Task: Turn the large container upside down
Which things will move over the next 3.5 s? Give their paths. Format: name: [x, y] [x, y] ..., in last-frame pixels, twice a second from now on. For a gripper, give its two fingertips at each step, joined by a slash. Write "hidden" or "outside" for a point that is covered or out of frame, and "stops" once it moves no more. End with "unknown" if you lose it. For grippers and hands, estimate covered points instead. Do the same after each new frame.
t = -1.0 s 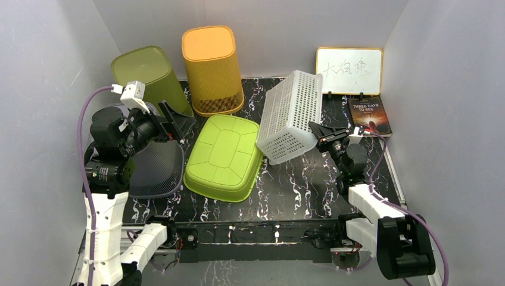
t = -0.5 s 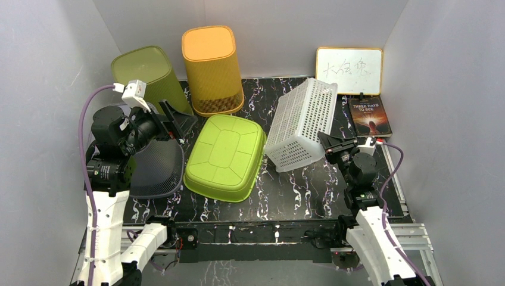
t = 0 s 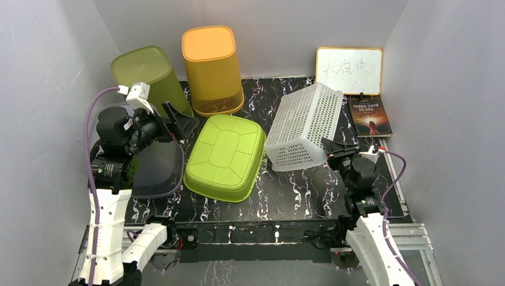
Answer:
white perforated basket: [305, 128] [304, 133] [302, 142] stops
robot's left gripper: [178, 121]/[197, 119] [179, 123]/[198, 120] [179, 122]/[198, 120] [181, 123]/[200, 120] [181, 132]/[201, 128] stops
robot's right gripper: [323, 141]/[324, 144] [327, 152]/[328, 156] [326, 170]/[330, 179] [330, 147]/[340, 158] [316, 106]/[339, 117] [262, 111]/[286, 109] [269, 109]/[294, 106] [270, 110]/[295, 107]

